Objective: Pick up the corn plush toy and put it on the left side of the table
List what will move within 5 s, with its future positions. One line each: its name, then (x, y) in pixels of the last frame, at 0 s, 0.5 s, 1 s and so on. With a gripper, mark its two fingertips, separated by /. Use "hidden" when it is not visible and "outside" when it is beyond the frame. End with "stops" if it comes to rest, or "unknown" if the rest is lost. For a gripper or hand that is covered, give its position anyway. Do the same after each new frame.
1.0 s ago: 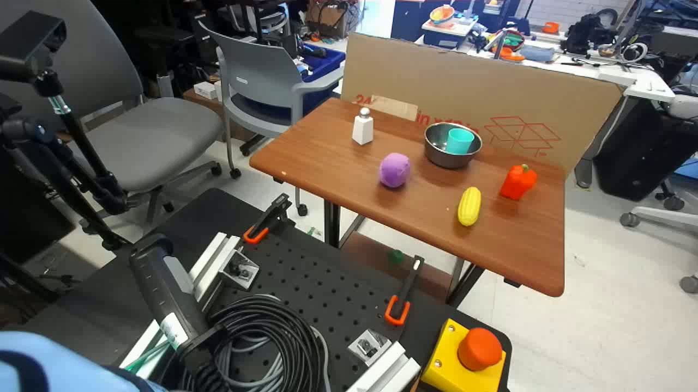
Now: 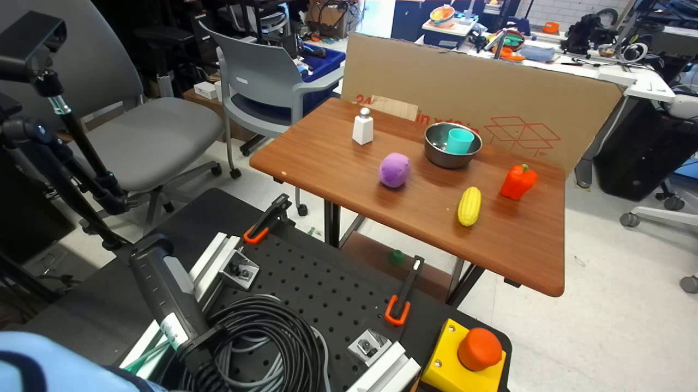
yellow corn plush toy: (469, 206) (469, 206) (469, 206) (469, 206) (469, 206) (469, 205) (470, 185) (415, 105) (350, 83) (335, 152) (333, 174)
gripper: (638, 9)/outside (564, 142)/(491, 116) (532, 186)/(470, 162) (512, 221)/(456, 198) (498, 223)/(447, 202) (485, 213)/(450, 200) (482, 202)/(464, 196) (430, 106)/(411, 99) (360, 89)/(341, 82) (343, 159)/(327, 153) (340, 178)/(324, 175)

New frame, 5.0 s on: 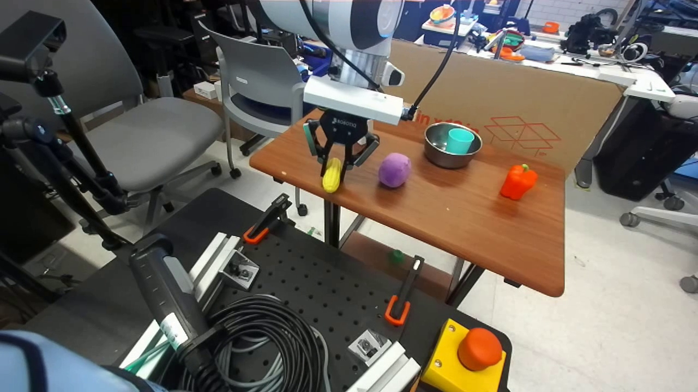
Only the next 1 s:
gripper: (340, 178)/(324, 175) (343, 170)/(323, 166) (361, 148)/(318, 139)

